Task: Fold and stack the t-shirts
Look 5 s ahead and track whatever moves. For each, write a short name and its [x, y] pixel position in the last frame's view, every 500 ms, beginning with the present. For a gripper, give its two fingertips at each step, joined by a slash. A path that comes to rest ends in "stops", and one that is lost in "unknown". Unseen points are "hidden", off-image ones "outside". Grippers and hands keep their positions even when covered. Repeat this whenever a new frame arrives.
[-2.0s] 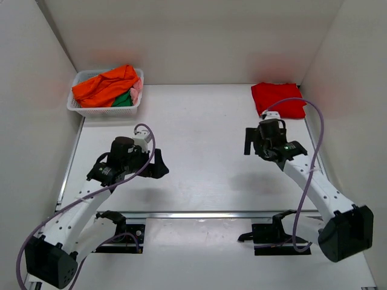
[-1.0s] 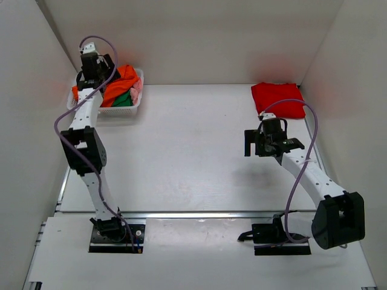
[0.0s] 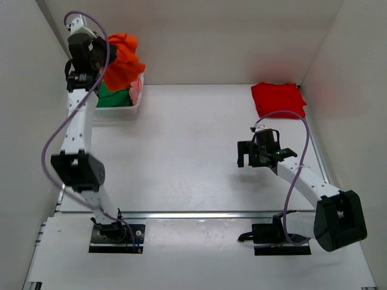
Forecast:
orange t-shirt: [119, 63] [184, 124] [189, 147] [190, 148] [192, 147] [185, 116] [210, 147] [215, 154] [215, 154] [214, 153] [193, 96]
robot's left gripper: [117, 46]/[118, 45] [164, 112]/[169, 109] [162, 138]/[168, 133] [177, 142]/[187, 140] [184, 151]/[184, 151] [141, 109]/[141, 109] [133, 114]/[138, 112] [175, 151]/[183, 150] [174, 165]/[183, 164] [176, 151]/[176, 151] [113, 44]/[113, 44]
robot's right gripper: [238, 162]/[258, 161] [238, 157]/[255, 157] [213, 162]/[226, 161] [215, 145]/[229, 144] [216, 148]/[216, 148] [258, 121]/[258, 121] [270, 126]/[270, 126] [258, 147]/[258, 147] [255, 147]/[255, 147] [257, 144]/[257, 144] [291, 90]/[291, 90]

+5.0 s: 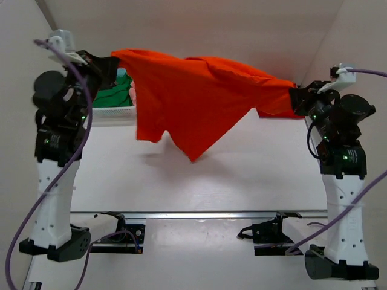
orange t-shirt: [193, 95] [170, 123] [187, 142] [192, 141] [192, 141] [192, 141] [194, 141] [202, 142] [204, 130] [225, 97] [210, 148]
robot's left gripper: [121, 49]/[121, 49] [121, 6]/[121, 6] [175, 81]/[184, 80] [171, 134]/[179, 135] [149, 190]/[160, 188] [147, 198]/[159, 196] [151, 191]/[151, 191] [146, 178]/[146, 178] [151, 123]/[151, 123] [139, 80]/[139, 80] [149, 171]/[149, 171]
robot's right gripper: [290, 89]/[290, 89] [289, 99]/[289, 99] [245, 148]/[245, 148] [255, 155]/[255, 155] [253, 157]/[253, 157] [256, 155]/[256, 155] [264, 167]/[264, 167] [262, 175]/[262, 175] [254, 139]/[254, 139] [282, 109]/[282, 109] [260, 178]/[260, 178]

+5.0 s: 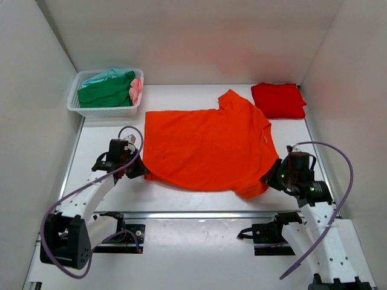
robot's left gripper: [149, 170]/[149, 170] [146, 170]/[146, 170] [138, 166]/[138, 166] [140, 166]/[140, 166] [143, 158]/[143, 158] [143, 157]/[144, 157] [137, 153]/[148, 151] [142, 171]/[153, 170] [145, 172]/[145, 172] [134, 170]/[143, 170] [146, 159]/[154, 159]
robot's right gripper: [261, 180]/[261, 180] [257, 188]/[257, 188] [256, 162]/[256, 162] [258, 154]/[258, 154] [257, 145]/[257, 145] [253, 135]/[253, 135] [256, 138]/[268, 139] [258, 159]/[268, 160] [271, 169]/[271, 169] [276, 163]/[278, 163] [250, 156]/[251, 156]

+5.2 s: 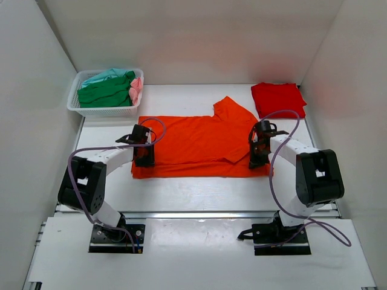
orange t-shirt: [203, 144] [201, 149] [201, 151] [202, 153] stops
robot's left gripper: [146, 166]/[154, 166] [139, 171]/[147, 171] [132, 155]/[143, 154] [133, 130]/[145, 128] [134, 130]/[146, 128] [138, 129]/[142, 128] [142, 129]/[142, 129] [145, 130]/[145, 130] stops
robot's right gripper: [250, 167]/[251, 167] [249, 176]/[250, 176] [244, 169]/[246, 169] [247, 174]/[249, 175] [249, 145]/[251, 145] [248, 144]/[251, 145] [251, 124]/[254, 125] [241, 120]/[247, 120] [247, 122]/[253, 121] [242, 120]/[247, 119] [239, 116]/[245, 115]

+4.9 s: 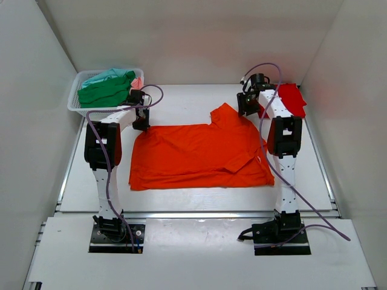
orange t-shirt: [203, 153] [203, 153] [202, 154] [201, 156] [202, 165] [203, 169] [202, 165] [200, 152] [201, 154] [201, 161] [201, 164]
robot's left gripper: [145, 131]/[145, 131] [145, 131]/[145, 131] [144, 131]/[144, 131] [141, 127]/[141, 127] [138, 151]/[138, 151] [137, 163]/[137, 163] [139, 160]/[139, 160] [141, 118]/[141, 118] [141, 127]/[141, 127] [139, 142]/[139, 142] [135, 143]/[135, 143]
robot's right gripper: [240, 116]/[245, 115] [233, 115]/[238, 114] [235, 115]/[235, 115] [247, 118]/[247, 118] [251, 147]/[251, 147] [259, 162]/[259, 162] [255, 163]/[255, 163] [252, 107]/[252, 107] [248, 122]/[248, 122] [252, 143]/[252, 143] [254, 156]/[254, 156]

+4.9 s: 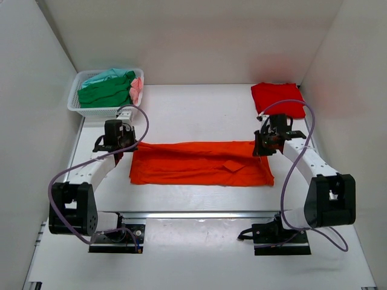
orange t-shirt: [201, 164] [202, 164] [202, 165] [202, 167] [202, 166] [196, 150] [195, 150] [195, 150] [202, 149] [201, 147] [199, 150]
robot's left gripper: [136, 143]/[136, 143] [136, 148]/[137, 148] [128, 154]/[141, 155] [131, 138]/[149, 140] [156, 156]/[167, 158] [166, 185]/[174, 186] [178, 125]/[185, 124] [195, 128]/[199, 127] [194, 127]/[197, 126] [185, 118]/[188, 117] [189, 105]/[195, 104]
robot's right gripper: [253, 154]/[253, 154] [253, 163]/[253, 163] [251, 169]/[251, 169] [250, 166]/[259, 167] [242, 164]/[250, 165] [219, 114]/[225, 114] [211, 119]/[211, 119] [188, 183]/[188, 183] [208, 182]/[208, 182] [213, 183]/[213, 183] [219, 169]/[222, 168]

